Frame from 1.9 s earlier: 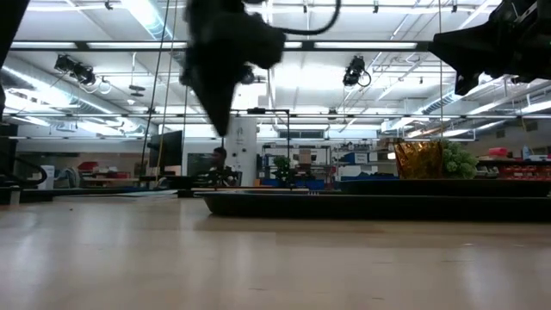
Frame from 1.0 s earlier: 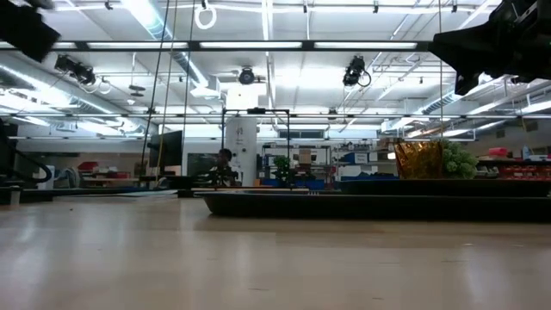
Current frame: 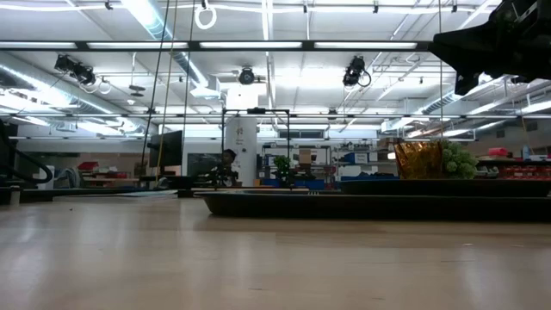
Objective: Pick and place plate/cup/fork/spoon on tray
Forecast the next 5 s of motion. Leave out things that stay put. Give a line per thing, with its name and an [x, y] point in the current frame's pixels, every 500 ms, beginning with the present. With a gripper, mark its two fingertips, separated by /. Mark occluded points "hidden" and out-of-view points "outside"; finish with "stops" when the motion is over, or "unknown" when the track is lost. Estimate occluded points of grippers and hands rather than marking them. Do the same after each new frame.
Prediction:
metal spoon with wooden handle: hidden hidden hidden hidden hidden [64, 149] [201, 144] [285, 157] [278, 178] [267, 188] [259, 192]
left gripper: outside outside outside outside outside [73, 140]/[78, 140] [212, 131]/[220, 130] [280, 147]/[288, 144] [278, 169]/[286, 167] [269, 183]/[278, 181] [254, 189]/[262, 188]

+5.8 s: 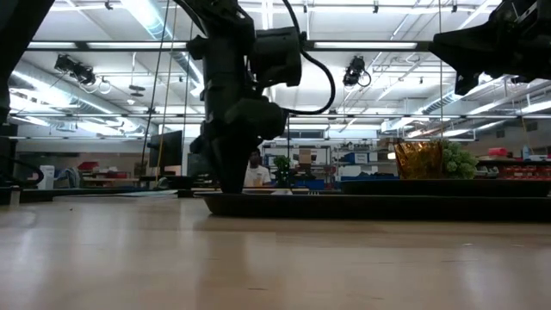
metal spoon with wooden handle: [246, 200] [250, 200] [254, 200] [257, 200] stops
left gripper: [230, 199]/[237, 199] [238, 200]/[245, 200] [245, 200]/[253, 200] [251, 199]/[260, 199] [250, 192]/[263, 191] [248, 185]/[266, 183] [247, 193]/[267, 191] [246, 200]/[268, 199] [256, 196]/[278, 194] [270, 190]/[290, 187] [286, 183]/[305, 182]

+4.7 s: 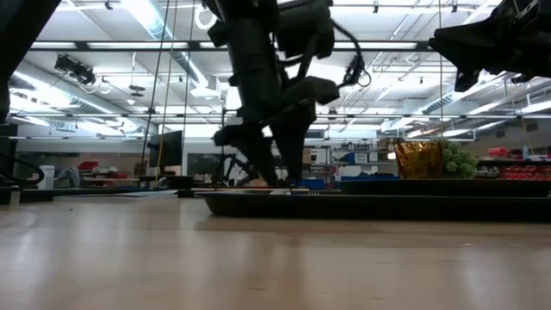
left gripper: [275, 187]/[295, 183] [294, 180]/[311, 181] [312, 174]/[327, 178] [313, 174]/[320, 177] [294, 159]/[298, 159] [321, 129]/[327, 124] [345, 93]/[350, 77] [388, 45]/[393, 37] outside [281, 38]/[288, 25] [235, 79]/[239, 69]

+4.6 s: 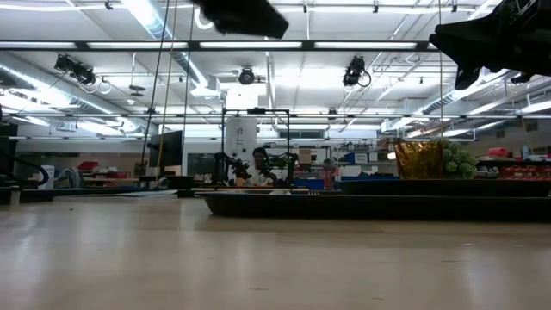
left gripper: [281, 38]/[288, 25] [224, 89]/[227, 80] [168, 113]/[170, 108] [151, 121]/[153, 116] [149, 115]/[150, 110] [152, 109]/[154, 104] [151, 71]/[151, 66] stops

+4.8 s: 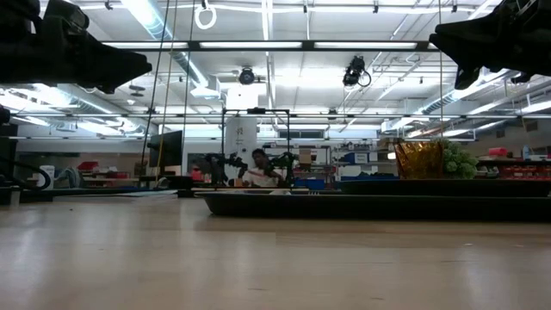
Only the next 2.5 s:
right gripper: [429, 39]/[436, 27] [428, 55]/[434, 44] [427, 72]/[432, 61] [426, 82]/[431, 71] stops

